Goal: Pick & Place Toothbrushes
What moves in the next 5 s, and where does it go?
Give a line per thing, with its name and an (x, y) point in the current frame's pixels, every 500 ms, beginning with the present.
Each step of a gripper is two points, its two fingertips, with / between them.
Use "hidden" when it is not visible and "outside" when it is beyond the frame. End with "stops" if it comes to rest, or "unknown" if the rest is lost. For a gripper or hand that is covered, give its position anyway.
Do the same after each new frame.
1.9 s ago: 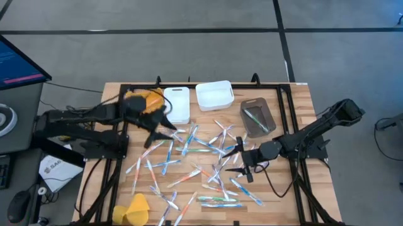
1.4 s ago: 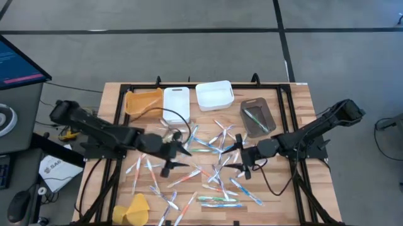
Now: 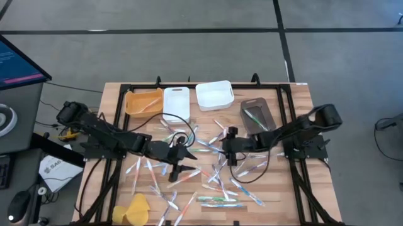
blue toothbrush: (208, 145) (208, 144) (209, 144) (208, 147) (212, 139) (216, 114) (220, 95) (219, 92) (215, 95) stops
robot's right gripper: (218, 150)/(219, 141) (217, 150)/(218, 141) (218, 150)/(219, 142) (218, 146)/(218, 145) (219, 140)/(219, 140) (228, 119)/(228, 119) (232, 94)/(232, 94) (226, 94)/(226, 94) (219, 98)/(219, 98) (218, 96)/(218, 96) (220, 94)/(220, 94)

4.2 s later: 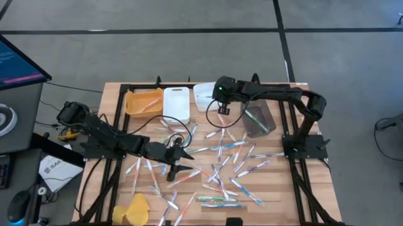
robot's right gripper: (219, 96)/(219, 96) (219, 96)/(219, 96) (220, 93)/(220, 93) (219, 97)/(219, 95) (218, 97)/(219, 92) (222, 120)/(222, 115) (214, 131)/(212, 127) (212, 136)/(211, 132) (212, 138)/(211, 134) (211, 133)/(211, 133) (210, 132)/(210, 132)

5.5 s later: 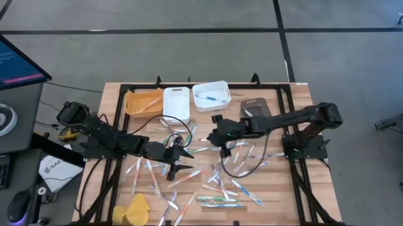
purple toothbrush: (215, 136) (214, 144) (212, 148) (211, 149) (210, 149) (208, 149) (198, 141) (183, 121) (175, 110) (171, 102) (172, 98)
robot's left gripper: (194, 158)/(193, 167) (198, 152)/(197, 161) (199, 145)/(199, 154) (199, 146)/(199, 153) (199, 150)/(199, 151) (199, 151)/(199, 151) (198, 145)/(198, 145) (184, 120)/(184, 120) (172, 112)/(172, 113) (170, 98)/(170, 99) (170, 96)/(170, 96)
robot's right gripper: (207, 139)/(207, 139) (205, 154)/(205, 154) (204, 152)/(204, 152) (204, 151)/(204, 151) (204, 149)/(204, 149) (209, 152)/(208, 147) (222, 160)/(220, 150) (227, 174)/(225, 163) stops

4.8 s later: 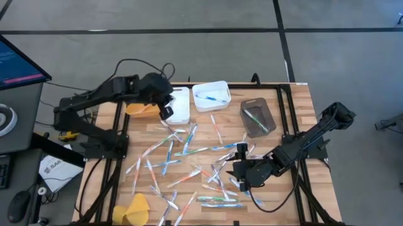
purple toothbrush: (171, 97) (173, 100) (175, 102) (177, 104) (176, 105) (176, 106) (176, 107) (176, 106) (177, 109) stops
robot's left gripper: (172, 97)/(172, 97) (172, 97)/(172, 97) (174, 92)/(174, 92) (181, 100)/(181, 100) (180, 97)/(181, 98) (180, 98)/(180, 99) (179, 98)/(180, 99) (180, 97)/(181, 97) (178, 100)/(179, 101) (178, 95)/(183, 99) (182, 86)/(186, 91)

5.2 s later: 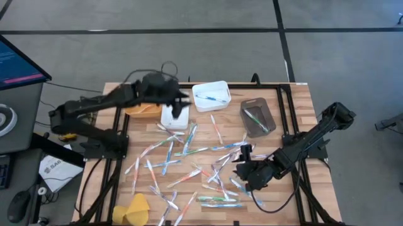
green toothbrush: (192, 152) (192, 152) (192, 152) (192, 152) (192, 152) (192, 152) (192, 151) (193, 152) (201, 149) (212, 141) (222, 134)
blue toothbrush: (190, 140) (190, 140) (190, 140) (190, 140) (190, 140) (190, 140) (190, 140) (190, 140) (194, 137) (202, 131) (209, 126)
green toothbrush: (189, 136) (189, 136) (189, 136) (189, 136) (189, 136) (189, 136) (189, 136) (189, 136) (192, 135) (199, 131) (203, 129)
robot's left gripper: (190, 98)/(192, 104) (192, 142)/(190, 150) (190, 150)/(187, 158) stops
robot's right gripper: (234, 171)/(233, 163) (231, 161)/(230, 153) (224, 138)/(226, 131) (206, 150)/(205, 143) (204, 150)/(203, 144) (204, 151)/(203, 146) (204, 148)/(204, 148) (206, 149)/(206, 149) (213, 147)/(213, 147) (231, 140)/(231, 140) (239, 136)/(239, 136)

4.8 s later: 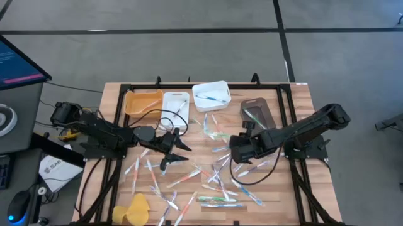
green toothbrush: (219, 136) (226, 132) (236, 126) (247, 118) (252, 116) (253, 116) (251, 120) (251, 117) (255, 117) (256, 120) (256, 122)
blue toothbrush: (207, 127) (213, 124) (217, 125) (220, 127) stops
robot's right gripper: (236, 137)/(236, 137) (241, 136)/(241, 136) (248, 132)/(248, 132) (260, 130)/(260, 130) (270, 126)/(270, 126) (265, 126)/(265, 126) (262, 128)/(262, 128) (261, 126)/(261, 126) (267, 129)/(267, 129) (269, 129)/(269, 129) (267, 130)/(271, 127)

